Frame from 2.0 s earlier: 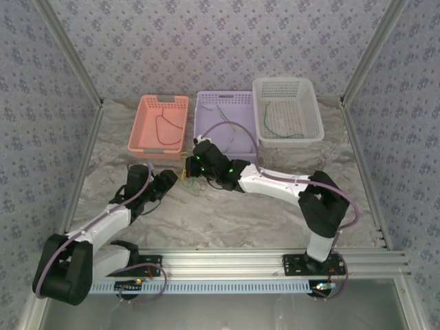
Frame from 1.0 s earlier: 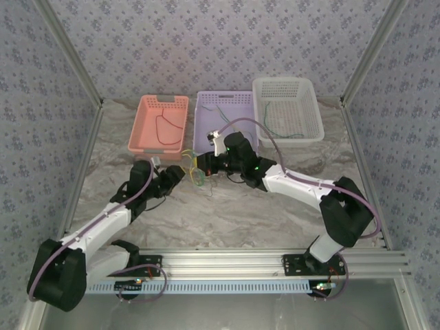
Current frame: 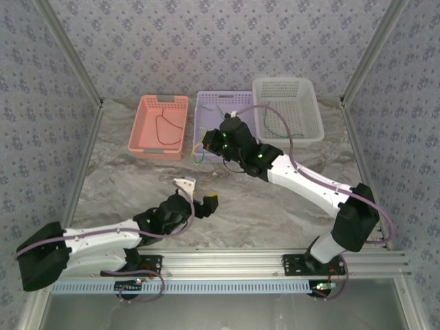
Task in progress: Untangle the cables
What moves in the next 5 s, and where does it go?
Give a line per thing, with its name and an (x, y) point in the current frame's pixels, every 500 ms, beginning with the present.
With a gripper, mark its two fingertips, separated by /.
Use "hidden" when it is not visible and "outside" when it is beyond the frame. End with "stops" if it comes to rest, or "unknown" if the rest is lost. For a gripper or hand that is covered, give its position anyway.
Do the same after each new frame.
twisted yellow and green cable: (200, 148) (228, 132) (256, 115) (252, 129) (239, 151) (232, 155) (226, 158) (220, 159) (199, 157) (189, 149) (187, 146)
thin orange-yellow cable: (208, 166) (234, 150) (261, 134) (252, 147) (234, 168) (225, 177) (216, 185) (211, 190) stops
robot's left gripper: (198, 188)/(216, 194) (208, 172)/(215, 173) (183, 180)/(183, 180) (173, 179)/(176, 178) (188, 153)/(200, 150) (209, 148)/(221, 149) (210, 147)/(210, 147) (177, 138)/(177, 138) (152, 128)/(152, 128) (153, 99)/(153, 99) (157, 92)/(157, 92)
robot's right gripper: (206, 138)/(206, 138) (209, 140)/(209, 141) (263, 110)/(264, 110) (253, 118)/(253, 118) (242, 146)/(243, 145) (232, 157)/(232, 156) (230, 159)/(230, 158) (240, 162)/(241, 162) (229, 177)/(229, 177) (214, 178)/(215, 178) (211, 181)/(214, 177)

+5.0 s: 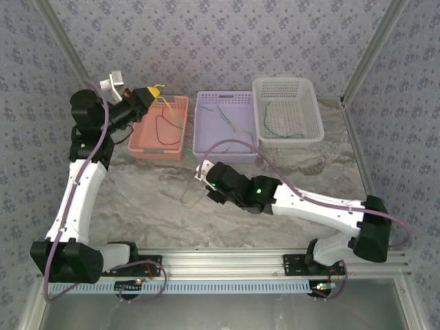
twisted yellow and green cable: (187, 146) (207, 145) (216, 147) (220, 148) (224, 150) (228, 151) (229, 146) (230, 141) (228, 139) (215, 131) (207, 123)
robot's left gripper: (157, 91)/(157, 91) (182, 91)/(182, 91) (207, 104)/(207, 104) (215, 108)/(215, 108) (215, 114)/(226, 120) (228, 120)/(240, 128) (238, 125)/(238, 125) (241, 121)/(241, 121) (241, 125)/(241, 125) (217, 98)/(217, 98) (208, 89)/(208, 89)
robot's right gripper: (211, 181)/(214, 177) (228, 127)/(241, 122) (208, 93)/(215, 101) (213, 97)/(214, 97) (223, 91)/(224, 91) (227, 94)/(227, 95) (241, 91)/(241, 91) (258, 82)/(259, 83) (255, 75)/(265, 80) (242, 152)/(255, 147) (216, 179)/(227, 168)

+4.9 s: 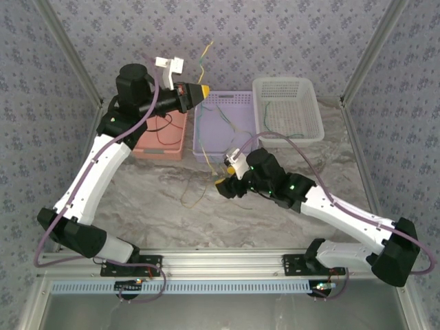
twisted yellow and green cable: (207, 124) (206, 120) (200, 130) (197, 131) (198, 121) (212, 122) (220, 131) (221, 134) (223, 131) (230, 96) (221, 93)
robot's left gripper: (208, 89)/(208, 89) (208, 91)/(208, 91) (164, 98)/(164, 98) (157, 109)/(157, 109) (158, 81)/(158, 81) (200, 78)/(200, 78) (212, 85)/(212, 85) (213, 85)/(213, 85) (208, 84)/(216, 82) (165, 117)/(182, 112) (167, 149)/(181, 147)
robot's right gripper: (217, 182)/(228, 171) (216, 169)/(217, 167) (258, 150)/(258, 150) (271, 167)/(270, 167) (278, 158)/(285, 167) (235, 133)/(251, 126) (218, 145)/(227, 137) (214, 146)/(220, 142) (216, 142)/(216, 142) (221, 107)/(222, 106) (209, 93)/(210, 93)

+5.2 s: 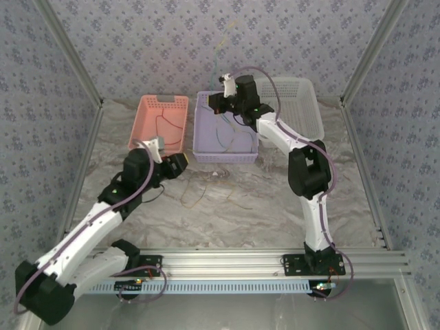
twisted yellow and green cable: (218, 91) (217, 99) (220, 110) (223, 119) stops
robot's left gripper: (178, 159)/(186, 157) (205, 175)/(210, 172) (214, 166)/(218, 163) (217, 167)/(221, 164) (219, 165)/(222, 163) (218, 165)/(221, 163) (211, 158)/(214, 156) (192, 156)/(196, 153) (176, 171)/(181, 168) (175, 188)/(185, 186) (179, 185)/(192, 184)
robot's right gripper: (208, 98)/(209, 98) (208, 106)/(209, 106) (209, 115)/(209, 116) (205, 123)/(205, 123) (201, 127)/(201, 127) (205, 129)/(205, 130) (206, 127)/(211, 135) (211, 114)/(221, 129) (224, 127)/(234, 132) (230, 192)/(243, 187) (237, 207)/(245, 202)

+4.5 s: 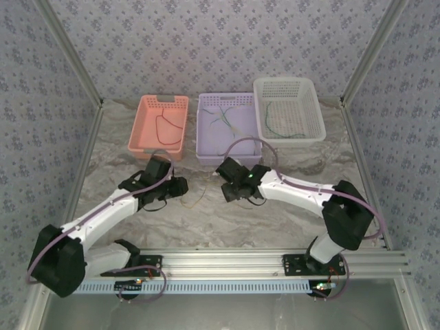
thin orange-yellow cable: (211, 190) (212, 191) (212, 192) (212, 193) (206, 180) (192, 146) (217, 129) (230, 119) (232, 125) (232, 128) (234, 129)
robot's left gripper: (175, 188)/(185, 186) (179, 186)/(192, 184) (183, 178)/(198, 181) (191, 179)/(194, 179) (175, 138)/(175, 138) (164, 69)/(164, 69) (199, 63)/(199, 63) (221, 77)/(221, 77) (223, 96)/(223, 96) (218, 103)/(219, 101) (208, 113)/(217, 106)
robot's right gripper: (230, 191)/(243, 186) (237, 207)/(245, 201) (239, 206)/(240, 205) (241, 206)/(241, 206) (240, 209)/(240, 208) (223, 216)/(224, 215) (229, 188)/(229, 187) (243, 147)/(243, 147) (237, 146)/(238, 146) (235, 143)/(236, 143) (234, 142)/(240, 140)

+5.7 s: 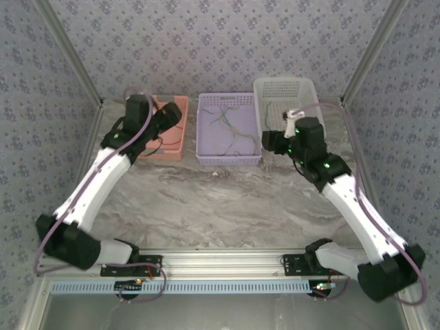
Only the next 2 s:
robot's left gripper: (160, 120)/(176, 110) (123, 175)/(148, 163) (119, 185)/(145, 180) (117, 172)/(142, 167) (120, 165)/(143, 160)
robot's right gripper: (266, 133)/(283, 132) (296, 158)/(322, 162) (299, 178)/(324, 183) (302, 165)/(325, 169) (296, 156)/(319, 158)

